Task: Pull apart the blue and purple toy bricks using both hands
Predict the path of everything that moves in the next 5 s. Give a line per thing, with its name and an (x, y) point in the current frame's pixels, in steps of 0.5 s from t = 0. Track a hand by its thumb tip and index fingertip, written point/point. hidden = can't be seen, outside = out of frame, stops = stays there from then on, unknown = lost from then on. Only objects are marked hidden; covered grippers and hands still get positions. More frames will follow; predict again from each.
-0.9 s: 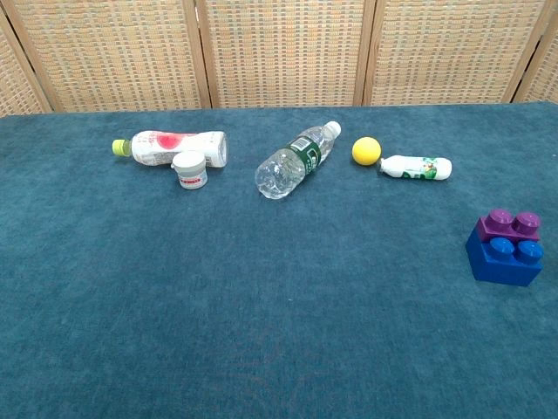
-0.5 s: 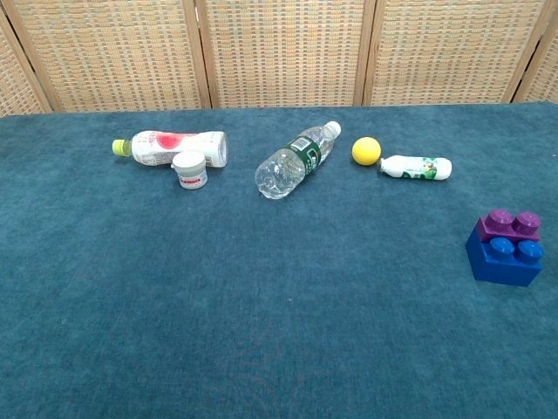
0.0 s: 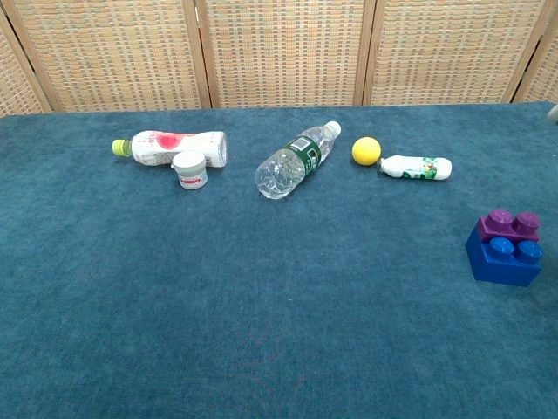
blue toy brick: (503, 255) (503, 255) (503, 255) (502, 252) (474, 229) (396, 179) (288, 137) (225, 126) (211, 123) (213, 122) (210, 127)
purple toy brick: (508, 229) (508, 229) (508, 229) (508, 226) (484, 202) (414, 148) (315, 110) (255, 101) (240, 99) (243, 98) (239, 102)
left robot hand: outside outside outside outside outside outside (24, 149)/(69, 38) (109, 141)/(155, 49) (156, 145)/(205, 76) (166, 161)/(204, 90) (181, 161)/(212, 94)
right robot hand: outside (500, 231)/(466, 182) (509, 234)/(486, 198) (505, 230)/(492, 203) (474, 203)/(469, 178) (405, 146)/(404, 121) (304, 104)/(310, 81) (244, 92)/(252, 71) (228, 90)/(238, 70) (231, 89)/(241, 68) (227, 93)/(237, 73)

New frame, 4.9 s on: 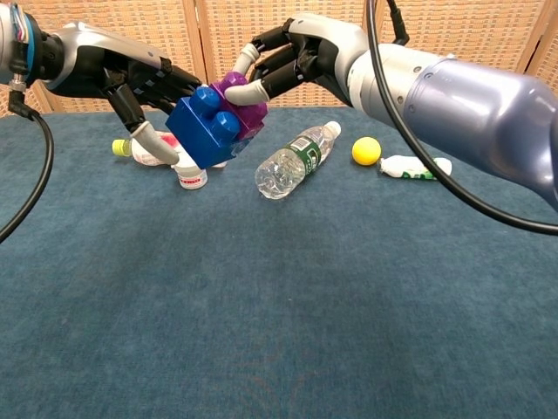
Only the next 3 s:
blue toy brick: (208, 127) (215, 128) (220, 127) (186, 124) (87, 130) (33, 185) (84, 272)
purple toy brick: (238, 102) (242, 103) (246, 101) (265, 90) (312, 105) (361, 197) (350, 260)
left robot hand: (177, 161)/(210, 94) (197, 161)/(220, 94) (210, 159)/(227, 93) (177, 154)/(194, 91) (77, 156)/(104, 98) (1, 161)/(33, 94) outside
right robot hand: (226, 93)/(236, 73) (230, 93)/(240, 73) (233, 91)/(243, 71) (253, 79)/(262, 58) (302, 95)/(310, 74) (371, 186)/(337, 129) (477, 157)/(433, 42)

